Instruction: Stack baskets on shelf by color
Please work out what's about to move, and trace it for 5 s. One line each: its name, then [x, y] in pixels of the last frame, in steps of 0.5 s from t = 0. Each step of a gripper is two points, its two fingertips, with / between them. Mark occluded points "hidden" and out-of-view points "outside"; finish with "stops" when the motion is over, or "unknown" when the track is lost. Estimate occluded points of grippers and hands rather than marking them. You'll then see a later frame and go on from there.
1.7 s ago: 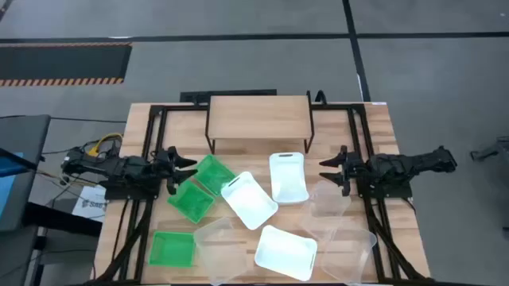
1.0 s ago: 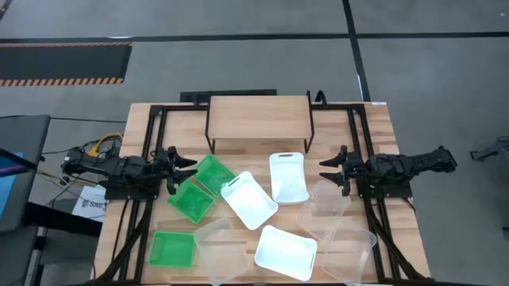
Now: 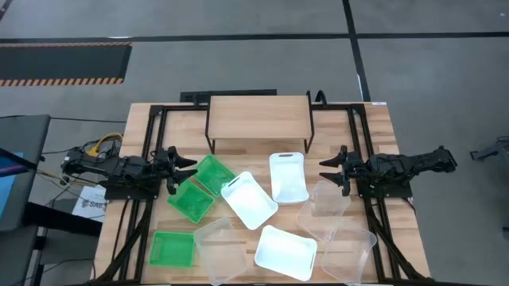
robot's left gripper: [197, 163]/[197, 171] [196, 160]/[197, 167] [194, 154]/[195, 157] [190, 147]/[192, 150] [189, 144]/[187, 143] [174, 131]/[168, 130] [162, 120]/[155, 119] [163, 119]/[158, 118] stops
robot's right gripper: [318, 174]/[319, 164] [318, 174]/[319, 164] [318, 170]/[319, 159] [323, 154]/[322, 151] [325, 144]/[324, 143] [332, 125]/[332, 124] [320, 153]/[329, 153] [328, 184]/[337, 178] [310, 181]/[319, 176] [302, 180]/[312, 175] [305, 183]/[307, 182]

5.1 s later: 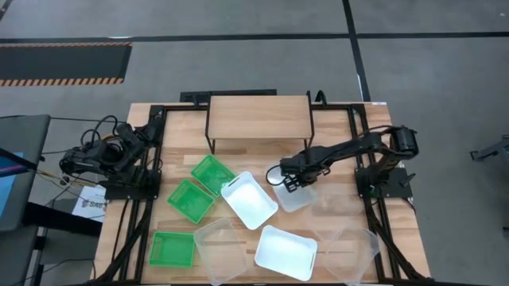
white plastic basket: [292, 187] [289, 178] [273, 152] [256, 127] [249, 117] stops
robot's right gripper: [305, 183]/[306, 183] [299, 179]/[300, 179] [271, 143]/[271, 143] [260, 118]/[261, 118] [263, 116]/[264, 116] [261, 110]/[269, 109] [274, 107]/[281, 102] [292, 124]/[296, 120] [302, 125]/[305, 122] [293, 129]/[295, 127] [297, 135]/[300, 133]

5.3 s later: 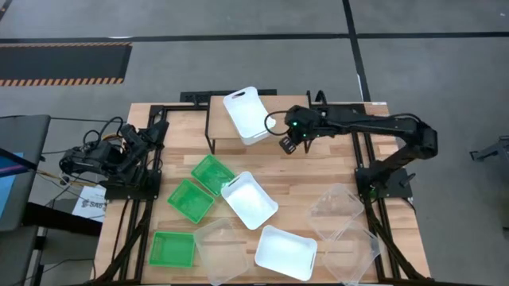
white plastic basket: [249, 116] [247, 114] [243, 114] [240, 113] [236, 113] [226, 114] [226, 114] [226, 112] stops
robot's right gripper: [288, 135]/[291, 133] [271, 131]/[273, 128] [255, 135]/[257, 133] [268, 115]/[271, 111] [264, 126]/[266, 122] [244, 131]/[245, 128] [238, 139]/[239, 135] [235, 140]/[236, 137] [236, 142]/[237, 139] [274, 156]/[276, 152] [265, 187]/[270, 177]

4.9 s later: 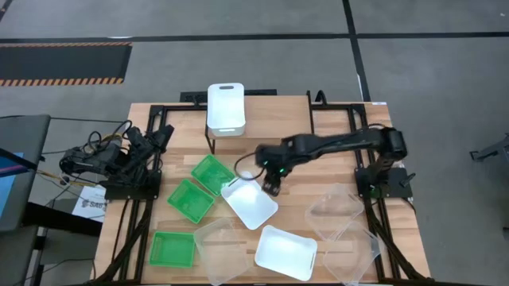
white plastic basket: [249, 200] [251, 200] [257, 202] [260, 177] [250, 95] [243, 86] [237, 89] [231, 91] [228, 93] stops
robot's right gripper: [266, 184]/[270, 174] [267, 199]/[272, 190] [274, 194]/[274, 194] [272, 178]/[272, 178] [252, 98]/[253, 98] [242, 102]/[242, 102] [242, 99]/[242, 99] [242, 105]/[243, 105] [241, 103]/[245, 103] stops

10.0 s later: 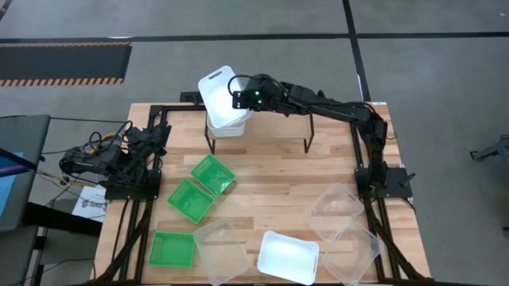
robot's right gripper: [239, 98]/[249, 98] [257, 98]/[268, 96] [257, 118]/[264, 114] [252, 124]/[257, 121] [251, 110]/[256, 108] [248, 121]/[253, 119] [239, 114]/[243, 106] [222, 116]/[225, 100] [230, 117]/[230, 100] [236, 121]/[233, 106] [237, 127]/[233, 113]

